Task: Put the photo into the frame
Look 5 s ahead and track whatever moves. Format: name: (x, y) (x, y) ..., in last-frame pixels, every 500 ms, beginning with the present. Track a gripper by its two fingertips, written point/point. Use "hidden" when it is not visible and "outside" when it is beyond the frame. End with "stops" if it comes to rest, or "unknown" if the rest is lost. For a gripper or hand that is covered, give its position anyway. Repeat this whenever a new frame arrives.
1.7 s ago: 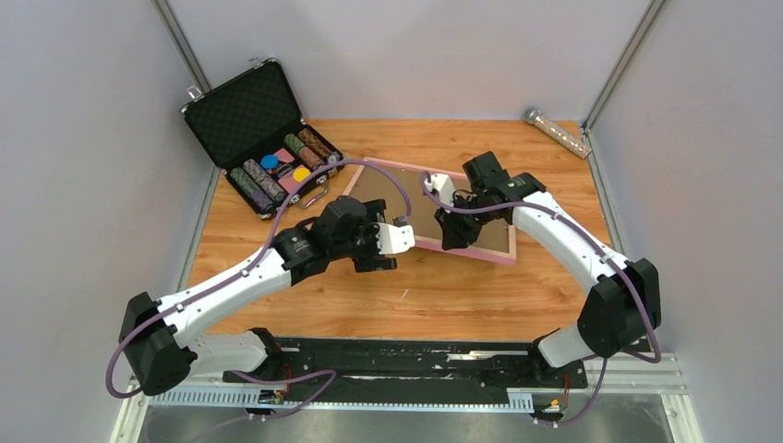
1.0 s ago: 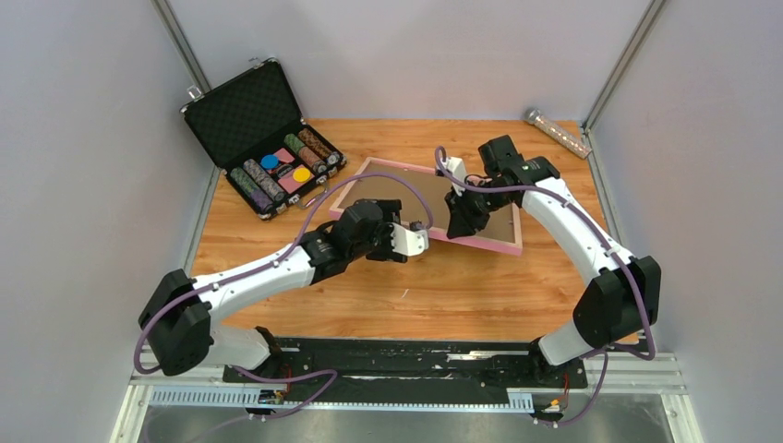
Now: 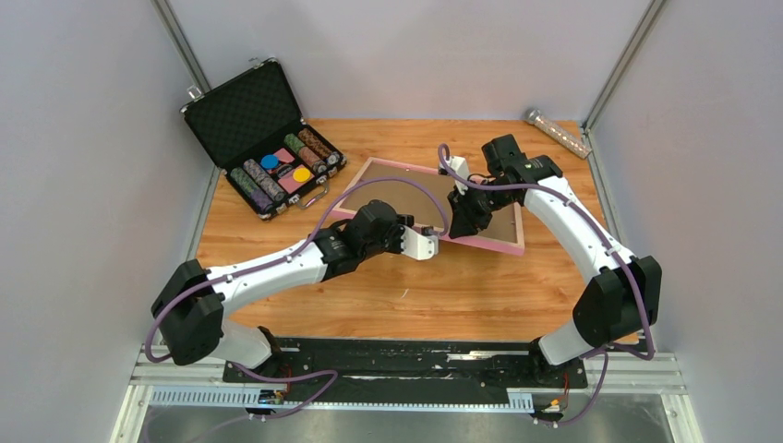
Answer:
pink picture frame with photo: (437, 202) (437, 200) (438, 198) (437, 197) (431, 197) (419, 195) (413, 201) (411, 204) (411, 204) (413, 211) (421, 219)
robot's left gripper: (395, 215)/(396, 228) (396, 216)/(396, 226) (398, 209)/(398, 220) (399, 201)/(399, 210) (392, 199)/(393, 208) (386, 190)/(387, 200) (389, 194)/(390, 203) (389, 197)/(390, 206) (380, 193)/(380, 203) (378, 194)/(378, 205) (379, 167)/(386, 208)
robot's right gripper: (452, 235)/(454, 231) (452, 233)/(456, 228) (456, 215)/(473, 201) (477, 194)/(499, 178) (480, 201)/(501, 177) (478, 209)/(496, 182) (460, 209)/(474, 179) (457, 204)/(469, 174) (457, 207)/(458, 201) (457, 212)/(459, 202) (456, 218)/(457, 209)

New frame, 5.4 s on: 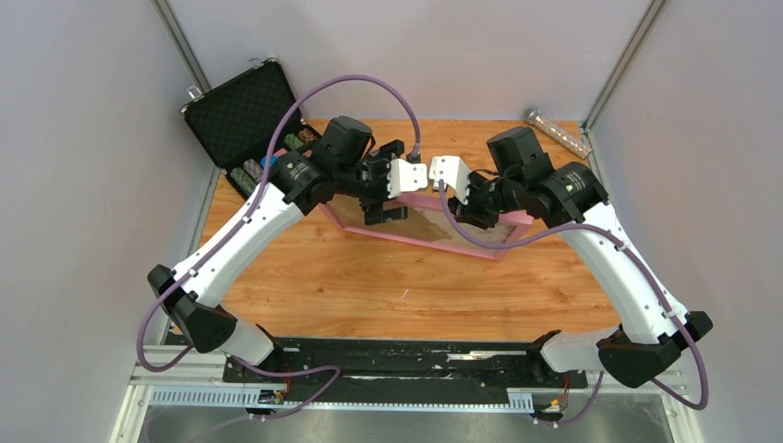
pink picture frame with photo: (423, 219) (423, 220) (422, 220) (421, 217) (420, 215) (412, 210) (403, 204) (403, 210) (413, 217) (421, 219) (424, 221)
robot's left gripper: (400, 174)/(402, 215) (406, 182)/(406, 208) (405, 187)/(404, 210) (404, 201)/(403, 208) (403, 199)/(402, 208) (405, 190)/(407, 198) (398, 176)/(403, 181) (377, 172)/(382, 172) (374, 194)/(380, 192) (375, 201)/(381, 199) (374, 206)/(380, 203)
robot's right gripper: (455, 219)/(456, 210) (457, 219)/(458, 210) (457, 218)/(458, 210) (458, 218)/(459, 209) (455, 215)/(462, 189) (472, 193)/(493, 160) (498, 165)/(530, 141) (500, 171)/(531, 154) (502, 196)/(528, 194) (495, 206)/(515, 210) (488, 224)/(504, 231)

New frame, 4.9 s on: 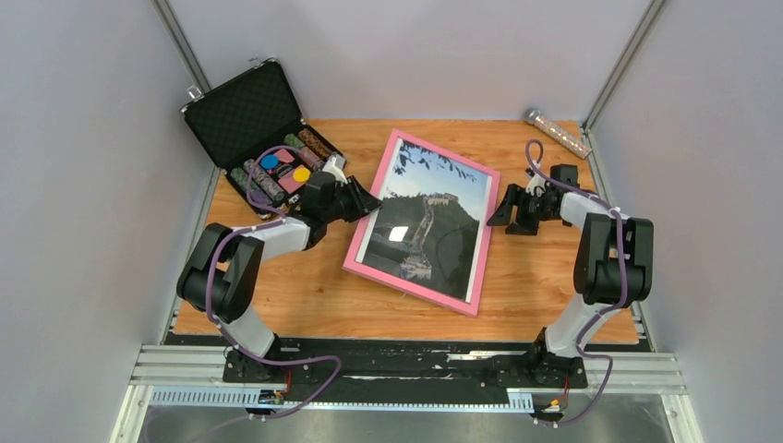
robot's left gripper: (374, 206)/(380, 203) (376, 222)/(386, 217) (377, 226)/(398, 218) (376, 226)/(399, 217) (370, 225)/(394, 217) (363, 227)/(389, 220) (365, 231)/(390, 224) (370, 234)/(395, 228) (372, 236)/(397, 230) (355, 200)/(382, 194) (295, 158)/(328, 152)
robot's right gripper: (489, 223)/(505, 230) (484, 222)/(497, 230) (484, 221)/(498, 229) (488, 221)/(501, 228) (489, 220)/(503, 227) (491, 215)/(505, 222) (486, 211)/(500, 217) (485, 198)/(498, 204) (483, 192)/(497, 198) (502, 182)/(526, 182) (535, 187)/(572, 192)

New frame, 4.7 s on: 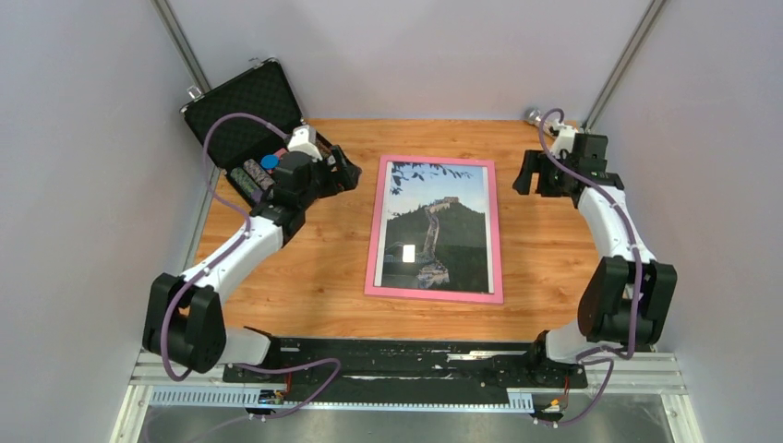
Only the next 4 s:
robot's left gripper: (329, 176)/(358, 169) (261, 154)/(300, 151) (257, 183)/(297, 187) (261, 197)/(300, 203) (261, 203)/(299, 209) stops
robot's right gripper: (516, 185)/(543, 187) (539, 192)/(577, 198) (534, 209)/(572, 213) (531, 216)/(570, 218) stops

